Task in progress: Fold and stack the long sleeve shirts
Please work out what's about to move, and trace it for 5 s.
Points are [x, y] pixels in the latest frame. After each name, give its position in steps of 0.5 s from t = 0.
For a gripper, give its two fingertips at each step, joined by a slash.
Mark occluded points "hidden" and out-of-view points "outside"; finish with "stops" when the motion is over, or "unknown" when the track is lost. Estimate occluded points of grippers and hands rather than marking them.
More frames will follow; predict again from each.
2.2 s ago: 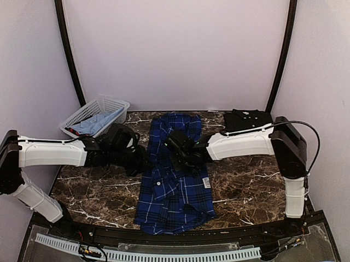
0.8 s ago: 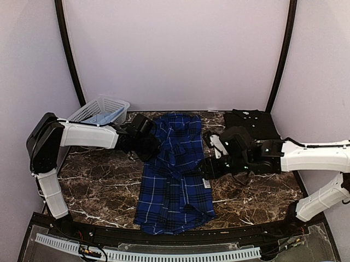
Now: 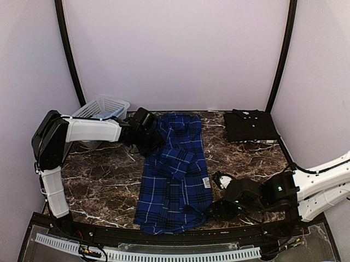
blue plaid long sleeve shirt: [175, 176] [175, 176] [175, 176] [175, 176] [175, 176] [175, 176] [175, 175] [175, 173] [176, 153] [177, 150] [177, 149]
left gripper: [166, 143]/[158, 153] [150, 175]/[145, 184] [144, 202]/[138, 209] [146, 213]/[138, 220] [146, 216]/[140, 221] [145, 218]/[142, 221] [145, 217]/[143, 219] [147, 205]/[146, 207] [152, 161]/[150, 164] [153, 143]/[147, 151] [155, 136]/[147, 146]
right gripper: [204, 212]/[211, 221] [206, 222]/[216, 234] [207, 220]/[219, 232] [213, 214]/[224, 226] [212, 213]/[223, 223] [206, 213]/[215, 220] [205, 211]/[208, 215] [202, 200]/[204, 204] [203, 159]/[206, 163] [201, 143]/[206, 149] [190, 139]/[196, 146]

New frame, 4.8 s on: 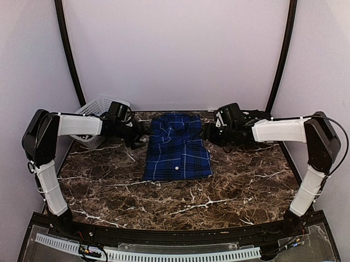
blue plaid long sleeve shirt: [177, 149] [177, 149] [176, 150] [175, 152] [173, 152] stops
left gripper: [154, 133]/[145, 145] [157, 140]/[149, 147] [155, 172]/[149, 176] [151, 170]/[145, 175] [149, 158]/[141, 164] [148, 143]/[139, 148] [150, 145]/[142, 150] [157, 146]/[149, 150] [172, 148]/[166, 152] [192, 172]/[184, 177] [193, 167]/[184, 172]
right gripper: [200, 134]/[206, 141] [177, 146]/[184, 153] [170, 165]/[175, 170] [168, 158]/[174, 164] [165, 152]/[171, 158] [179, 139]/[188, 145] [199, 153]/[205, 159] [196, 154]/[202, 158] [196, 146]/[198, 149] [195, 149]/[198, 152] [197, 139]/[203, 144]

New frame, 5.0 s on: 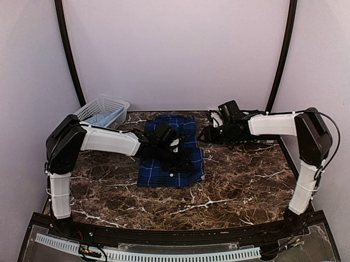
blue plaid long sleeve shirt: [171, 152] [171, 152] [171, 152] [171, 152] [171, 152] [172, 152] [172, 152] [172, 152] [171, 153] [170, 155] [166, 159]
left gripper: [193, 166]/[184, 171] [179, 150]/[170, 157] [177, 157]/[169, 163] [177, 155]/[168, 161] [176, 151]/[168, 157] [174, 148]/[165, 154] [146, 161]/[138, 167] [141, 176]/[136, 181] [141, 181]/[137, 185] [137, 187]/[135, 189] [133, 191]/[128, 195]
right gripper: [197, 138]/[204, 143] [197, 160]/[205, 165] [193, 168]/[201, 172] [192, 166]/[200, 170] [197, 158]/[205, 163] [201, 151]/[208, 156] [188, 153]/[195, 158] [169, 151]/[176, 155] [167, 154]/[174, 158] [172, 162]/[180, 166] [184, 179]/[192, 183]

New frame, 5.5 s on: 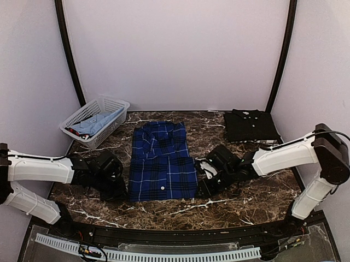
blue plaid long sleeve shirt: [162, 163] [162, 163] [162, 163] [162, 163] [164, 164] [167, 164] [168, 157] [167, 147] [161, 159] [154, 171] [151, 173]
left gripper: [129, 195]/[122, 200] [130, 197]/[124, 202] [133, 198]/[128, 202] [132, 199]/[129, 202] [133, 194]/[131, 196] [135, 184]/[134, 187] [141, 163]/[139, 165] [147, 137]/[145, 139] [135, 161]/[133, 163] [121, 190]/[118, 192] [111, 193]/[104, 199]
right gripper: [196, 195]/[203, 199] [197, 196]/[204, 200] [196, 195]/[203, 200] [197, 196]/[201, 199] [197, 191]/[200, 193] [199, 179]/[201, 182] [196, 159]/[198, 162] [191, 135]/[193, 138] [189, 145]/[192, 148] [174, 158]/[179, 162] [154, 169]/[161, 174]

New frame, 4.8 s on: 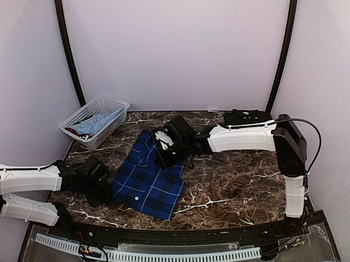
left gripper: [114, 199]/[111, 201] [107, 186]/[96, 195] [130, 194]/[121, 201] [154, 202]/[146, 207] [143, 182]/[136, 187] [136, 170]/[129, 174] [133, 169]/[129, 172] [130, 168]/[126, 171] [126, 171]/[123, 174] [125, 176]/[118, 181] [134, 187]/[125, 192]
right gripper: [155, 163]/[162, 169] [152, 175]/[159, 181] [161, 172]/[167, 177] [170, 169]/[176, 174] [165, 162]/[171, 167] [162, 158]/[169, 162] [163, 159]/[169, 164] [163, 160]/[170, 164] [163, 160]/[170, 165] [161, 155]/[169, 160] [156, 167]/[164, 173]

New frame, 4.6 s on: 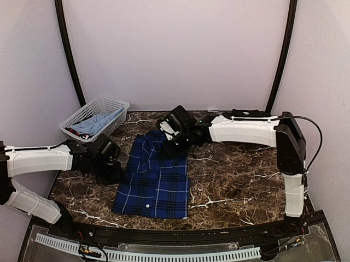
left gripper: [125, 178]/[117, 183] [137, 191]/[129, 195] [139, 198]/[130, 202] [134, 203]/[127, 208] [130, 207]/[122, 212] [126, 210]/[119, 216] [122, 213]/[114, 218] [123, 212]/[117, 217] [125, 214]/[119, 218] [126, 215]/[122, 219] [125, 216]/[123, 219]
right gripper: [160, 153]/[168, 159] [155, 173]/[163, 179] [156, 175]/[164, 180] [159, 173]/[167, 178] [169, 181]/[176, 185] [187, 197]/[193, 201] [198, 207]/[204, 211] [196, 209]/[202, 213] [194, 209]/[200, 213] [194, 212]/[198, 215] [194, 212]/[197, 216]

